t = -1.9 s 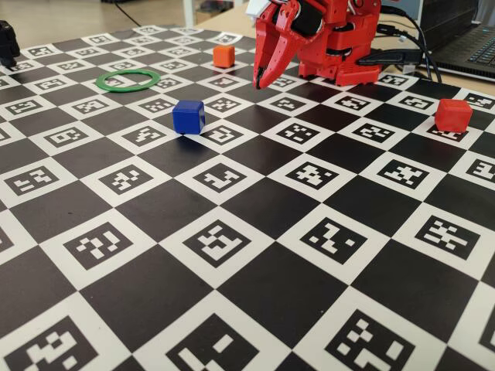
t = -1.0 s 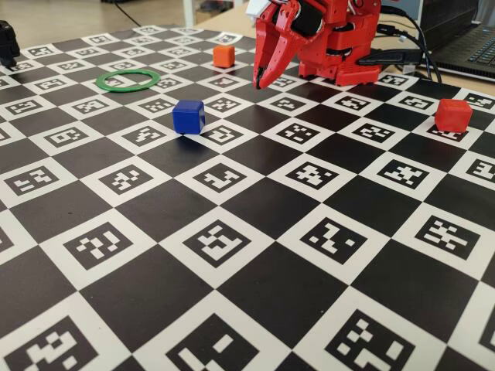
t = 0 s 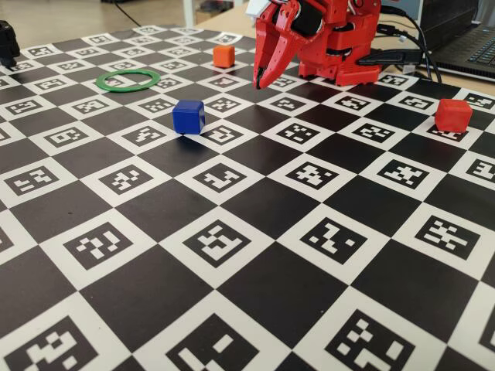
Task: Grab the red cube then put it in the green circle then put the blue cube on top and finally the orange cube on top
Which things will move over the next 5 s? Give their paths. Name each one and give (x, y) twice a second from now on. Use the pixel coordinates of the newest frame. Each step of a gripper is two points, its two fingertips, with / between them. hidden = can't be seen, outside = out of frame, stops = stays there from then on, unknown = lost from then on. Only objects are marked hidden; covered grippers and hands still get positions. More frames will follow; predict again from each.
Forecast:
red robot gripper: (261, 88)/(256, 87) (261, 88)/(256, 87) (261, 88)/(256, 87) (266, 85)/(262, 84) (287, 66)/(288, 66) (308, 53)/(322, 51) (348, 55)/(361, 48) (410, 83)/(401, 64) (454, 104)/(430, 78) (482, 104)/(451, 80) (492, 124)/(461, 102)

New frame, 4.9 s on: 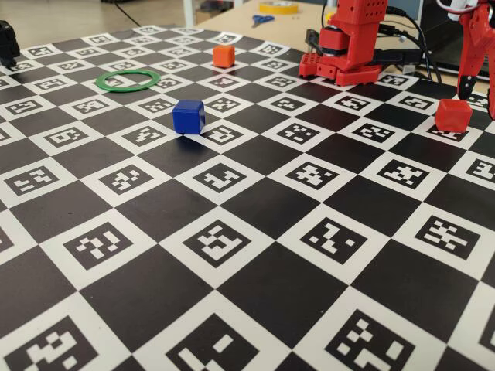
red cube: (453, 116) (453, 116) (454, 117) (455, 119) (457, 120) (431, 108) (363, 76) (288, 45) (213, 23) (158, 25) (134, 35)
red robot gripper: (493, 121)/(463, 99) (479, 136)/(453, 114) (472, 140)/(451, 120) (467, 140)/(452, 123) (468, 141)/(454, 124) (439, 127)/(429, 111) (364, 93)/(366, 79) (278, 59)/(298, 51) (197, 36)/(225, 33) (142, 37)/(171, 36) (119, 47)/(148, 44)

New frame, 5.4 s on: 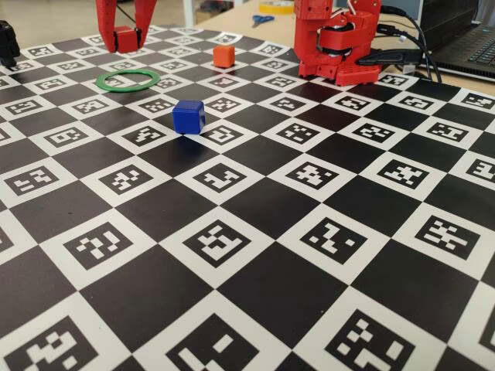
red cube: (126, 39) (129, 52) (132, 62) (132, 66) (133, 71) stops
red robot gripper: (111, 53)/(140, 48) (115, 66)/(143, 61) (119, 75)/(145, 70) (118, 79)/(145, 74) (120, 84)/(146, 78) (113, 84)/(147, 78) (105, 84)/(149, 78) (96, 70)/(146, 68) outside outside outside

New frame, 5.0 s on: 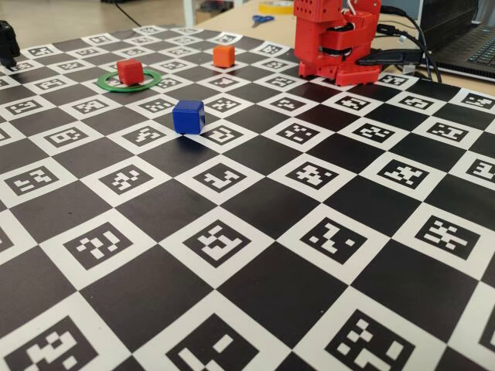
blue cube: (189, 117) (189, 117) (189, 117) (189, 117) (189, 117) (189, 117) (189, 117) (190, 117) (198, 109) (200, 74) (174, 26)
red robot gripper: outside outside (153, 59)/(184, 51) (161, 103)/(189, 88) (168, 130)/(194, 111) (169, 136)/(195, 116) (174, 136)/(196, 117) (182, 132)/(197, 117) (191, 125)/(205, 109) (191, 88)/(207, 74) (161, 37)/(185, 27)

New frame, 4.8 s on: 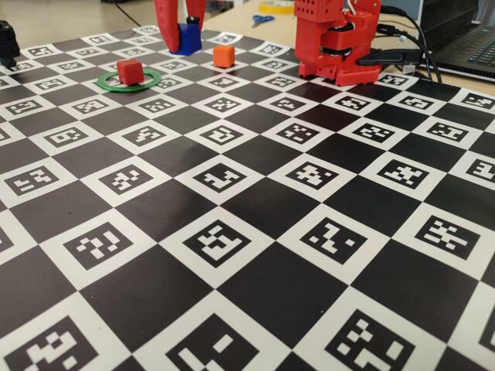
blue cube: (185, 39) (157, 6) (141, 15) (128, 31) (121, 35) (123, 40) (126, 46) (128, 50) stops
red robot gripper: (173, 53)/(194, 40) (142, 14)/(170, 8) (125, 22)/(155, 19) (111, 38)/(142, 35) (104, 41)/(135, 38) (107, 47)/(137, 43) (110, 53)/(140, 48) (113, 58)/(142, 52) (112, 60)/(143, 54) (97, 60)/(144, 55) (97, 55)/(153, 51)

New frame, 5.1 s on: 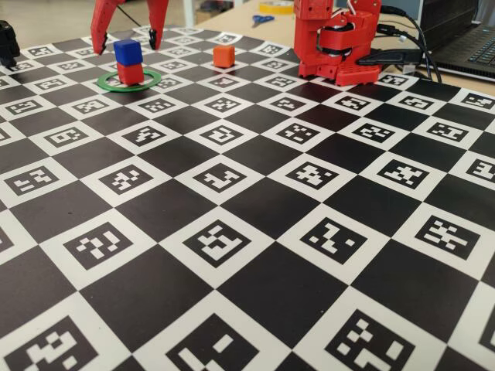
red robot gripper: (98, 54)/(155, 49) (107, 12)/(169, 14) outside (173, 4)/(226, 18) (186, 22)/(236, 34) (194, 37)/(243, 48) (193, 43)/(240, 54) (191, 49)/(237, 60) (201, 56)/(240, 63) (215, 60)/(241, 62) (215, 58)/(241, 59)

